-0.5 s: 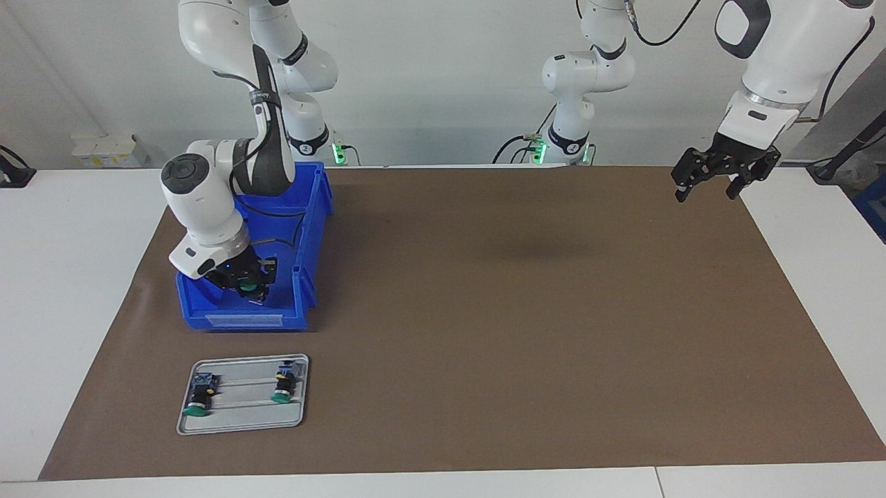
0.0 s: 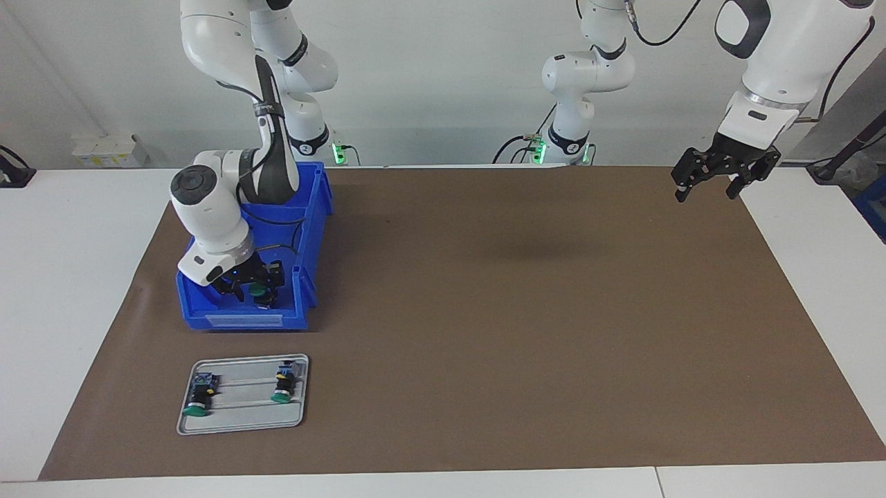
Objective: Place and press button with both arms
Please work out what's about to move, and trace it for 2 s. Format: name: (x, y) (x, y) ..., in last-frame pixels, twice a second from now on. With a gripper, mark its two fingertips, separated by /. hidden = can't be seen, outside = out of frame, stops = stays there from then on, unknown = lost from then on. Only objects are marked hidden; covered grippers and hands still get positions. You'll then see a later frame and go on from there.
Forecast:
robot's right gripper: (244, 298)/(274, 294) (225, 280)/(266, 280) (199, 235)/(245, 239) (178, 198)/(228, 204) (186, 202)/(235, 207)

